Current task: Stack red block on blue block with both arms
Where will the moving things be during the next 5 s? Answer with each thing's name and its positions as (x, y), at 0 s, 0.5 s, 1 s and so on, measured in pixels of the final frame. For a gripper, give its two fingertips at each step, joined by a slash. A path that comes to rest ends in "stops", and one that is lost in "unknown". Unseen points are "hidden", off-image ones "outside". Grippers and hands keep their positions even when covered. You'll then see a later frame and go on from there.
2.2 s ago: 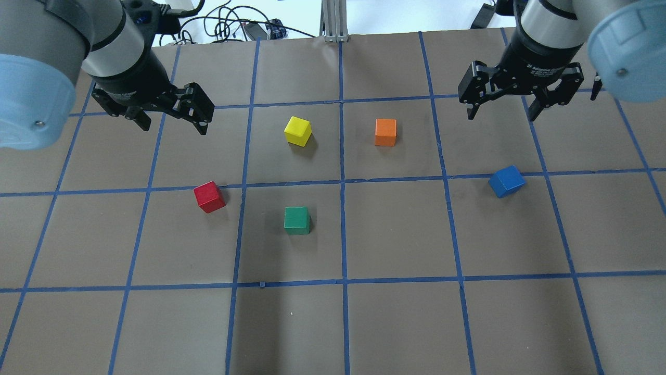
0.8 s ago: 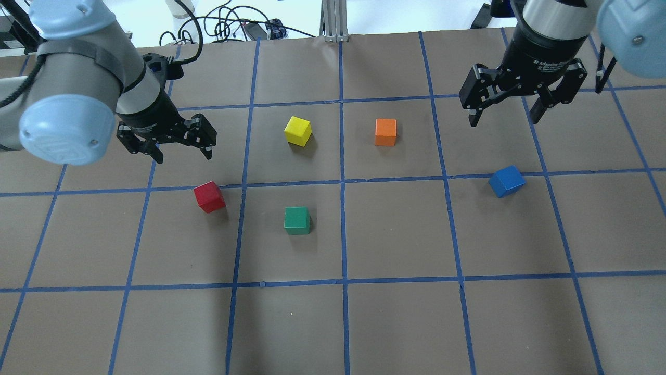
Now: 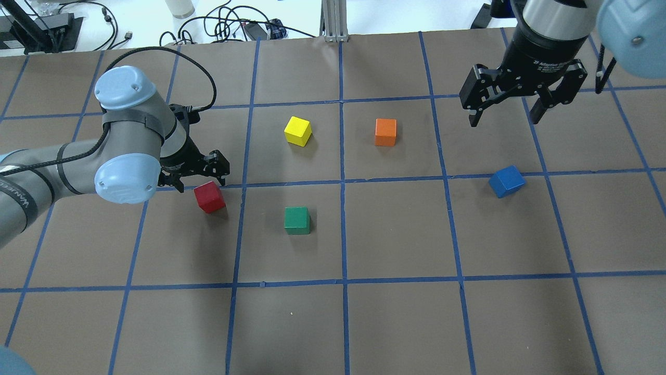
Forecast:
red block: (209, 197) (209, 197) (210, 193) (249, 162) (309, 153) (338, 166) (338, 172) stops
robot's left gripper: (183, 189)/(221, 182) (187, 202)/(222, 195) (195, 197)/(217, 192) (223, 161)/(245, 160) (306, 151)/(328, 150) (327, 169)/(348, 170) (325, 171)/(351, 173) (308, 147)/(346, 149) (220, 123)/(264, 127) (178, 130)/(229, 132) (169, 134)/(222, 137)
robot's right gripper: (474, 123)/(530, 120) (475, 124)/(530, 122) (475, 124)/(530, 122) (474, 124)/(530, 122) (474, 124)/(529, 122) (474, 124)/(529, 122) (474, 124)/(530, 122) (476, 124)/(532, 121) (470, 119)/(526, 120) (458, 108)/(513, 116) (428, 90)/(477, 96)

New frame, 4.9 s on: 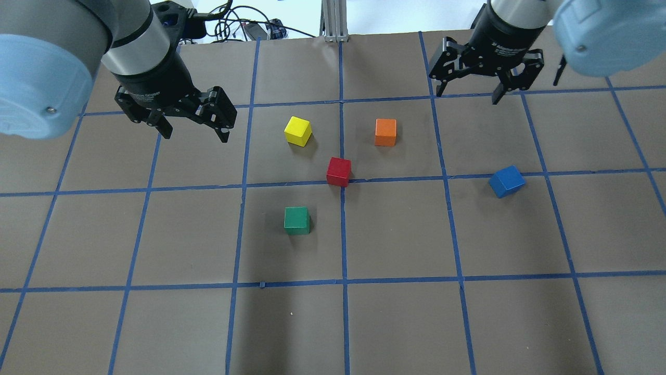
red block: (338, 172) (338, 172) (338, 172) (338, 172) (338, 172) (339, 170) (357, 166) (417, 158) (476, 149) (510, 153) (514, 158)
robot's right gripper: (440, 94)/(491, 101) (379, 102)/(422, 105) (340, 126)/(379, 134) (324, 148)/(360, 159) (323, 159)/(358, 169) (327, 163)/(354, 171) (336, 159)/(357, 163) (390, 136)/(415, 139) (465, 141)/(492, 138) (509, 154)/(532, 147) (519, 160)/(540, 152)

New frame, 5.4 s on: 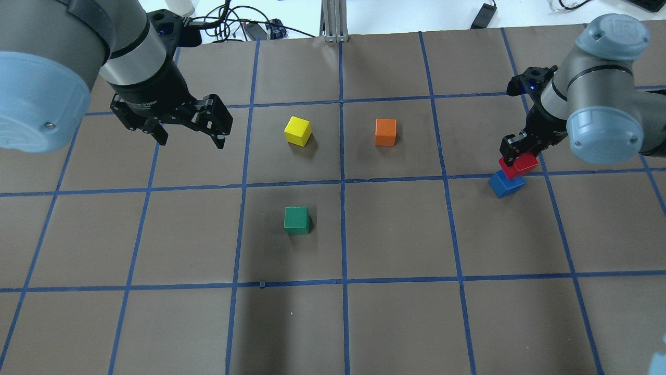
robot's right gripper: (509, 162)/(530, 155) (507, 167)/(528, 161) (507, 170)/(528, 164) (505, 168)/(526, 162) (506, 168)/(527, 162) (505, 169)/(530, 161) (512, 155)/(552, 146) (532, 132)/(581, 124) (490, 129)/(542, 121) (480, 133)/(533, 127) (458, 140)/(511, 130)

